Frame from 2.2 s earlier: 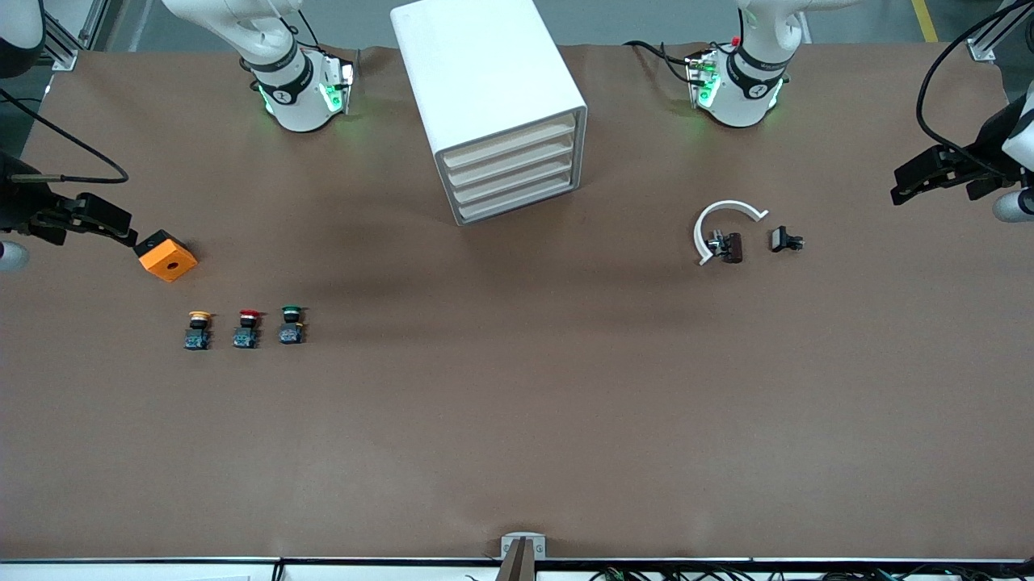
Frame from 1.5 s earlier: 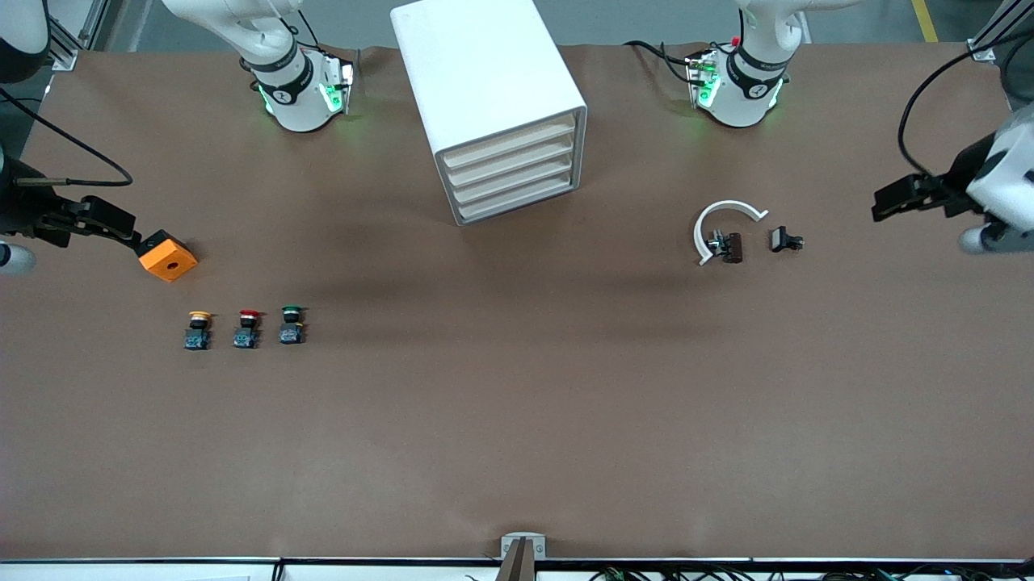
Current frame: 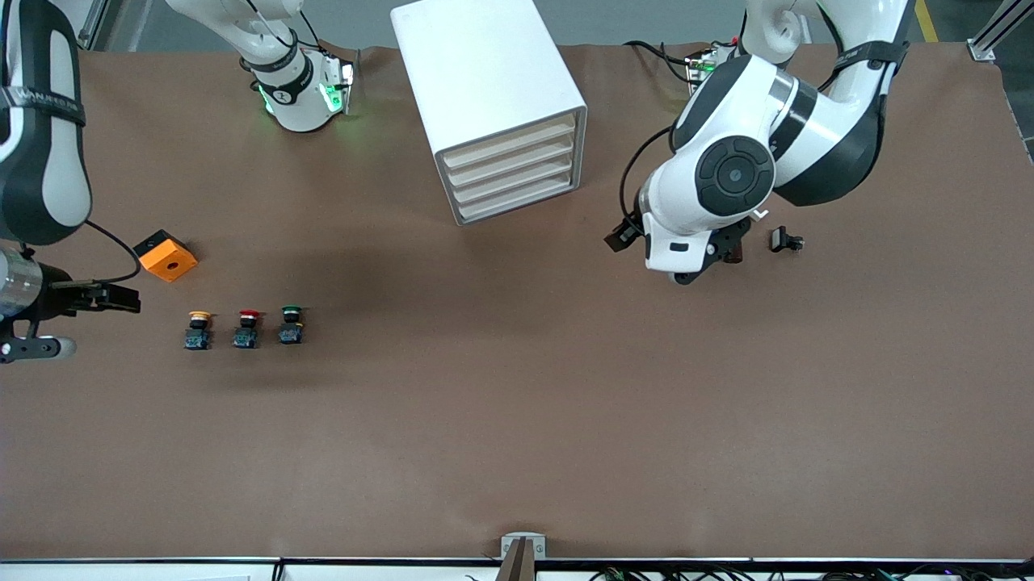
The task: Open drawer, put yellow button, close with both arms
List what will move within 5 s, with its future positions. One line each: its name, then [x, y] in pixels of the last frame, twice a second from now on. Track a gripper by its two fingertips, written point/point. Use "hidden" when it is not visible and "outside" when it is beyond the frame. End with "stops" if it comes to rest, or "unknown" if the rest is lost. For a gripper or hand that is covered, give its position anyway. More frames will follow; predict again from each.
yellow push button: [197, 331] [197, 331] [197, 331] [197, 331] [197, 331] [191, 324] [182, 313] [209, 282] [313, 234] [416, 190] [490, 173]
white drawer: [496, 95] [496, 95] [496, 95] [496, 95] [496, 95] [497, 99] [498, 104] [508, 130] [517, 153] [519, 161] [520, 165]
robot's left gripper: [618, 233]/[658, 195] [582, 230]/[601, 182] [544, 223]/[551, 182] [521, 199]/[522, 161] [505, 172]/[503, 147] [499, 160]/[496, 141] [495, 146]/[495, 141] [511, 177]/[510, 173] [520, 199]/[520, 194] [525, 215]/[524, 207] [544, 255]/[543, 222]
robot's right gripper: [75, 310]/[134, 307] [114, 327]/[165, 323] [144, 340]/[191, 336] [160, 344]/[205, 339] [169, 344]/[205, 339] [179, 345]/[198, 342] [151, 343]/[173, 339] [194, 301]/[218, 300] [305, 236]/[328, 243] [389, 196]/[410, 208] [476, 179]/[492, 193]

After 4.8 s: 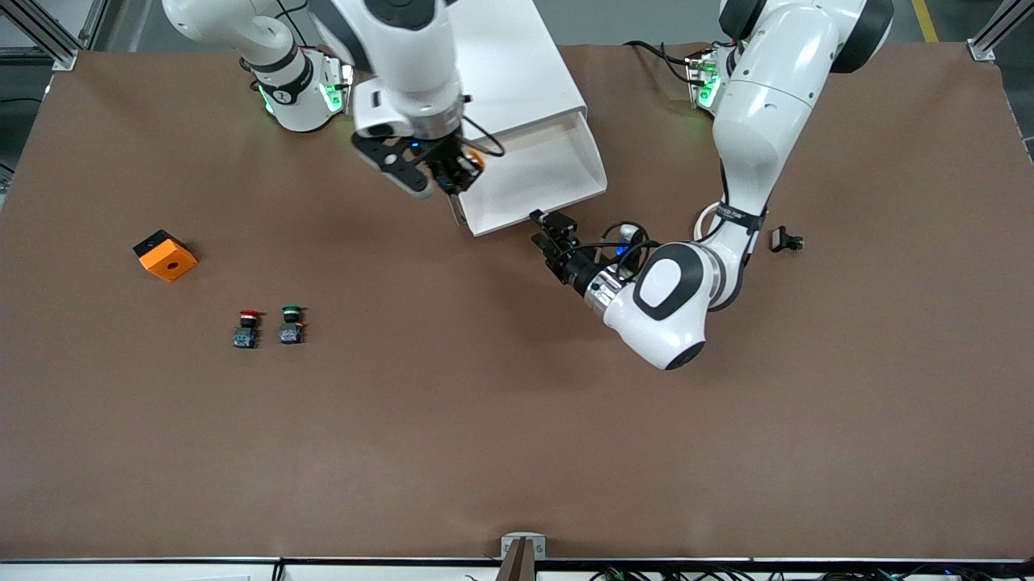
yellow push button: [462, 168] [519, 179] [524, 181] [528, 185] [525, 184] [525, 184] [524, 182] hidden hidden hidden hidden
white drawer: [520, 165] [520, 165] [520, 165] [520, 165] [520, 165] [520, 165] [519, 161] [508, 129] [497, 97] stops
robot's left gripper: [533, 233]/[531, 213] [571, 284]/[572, 246] [611, 303]/[619, 258] [662, 326]/[677, 276] [667, 319]/[689, 270] [581, 305]/[616, 269] [546, 240]/[587, 217] [521, 193]/[564, 177] [500, 160]/[544, 148] [503, 173]/[545, 158] [663, 299]/[698, 265]
robot's right gripper: [440, 177]/[458, 190] [496, 183]/[511, 198] [504, 182]/[517, 197] [505, 176]/[527, 199] [456, 154]/[493, 192] [236, 159]/[295, 181] [112, 202]/[169, 202] [111, 194]/[170, 194] [108, 196]/[168, 195] [75, 189]/[140, 185] [51, 182]/[119, 179]

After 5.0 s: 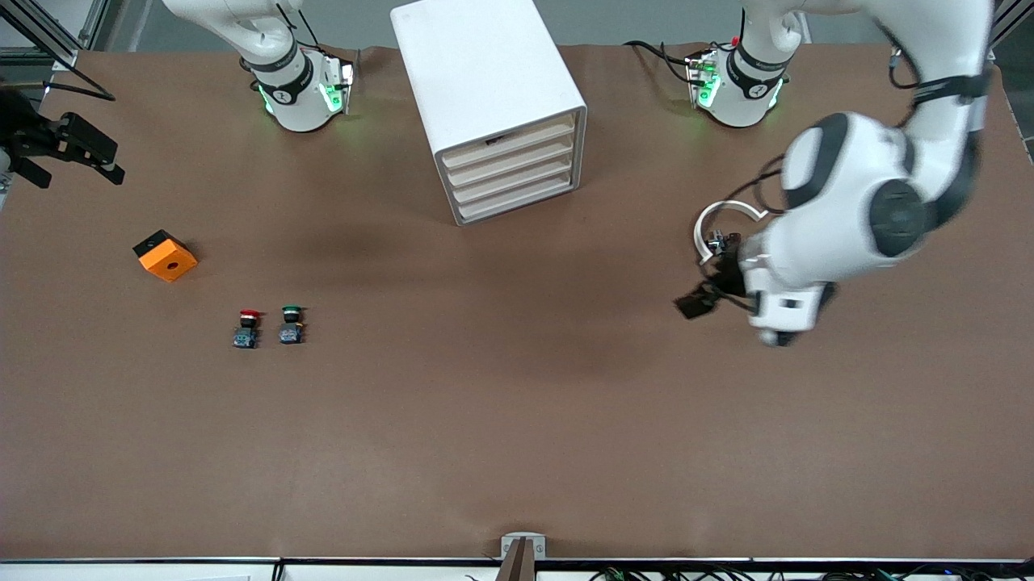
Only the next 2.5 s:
robot's left gripper: [677, 303]/[712, 268] [833, 325]/[874, 298] [904, 247]/[970, 232] [907, 193]/[977, 187] [898, 182]/[968, 177] [904, 180]/[974, 174]

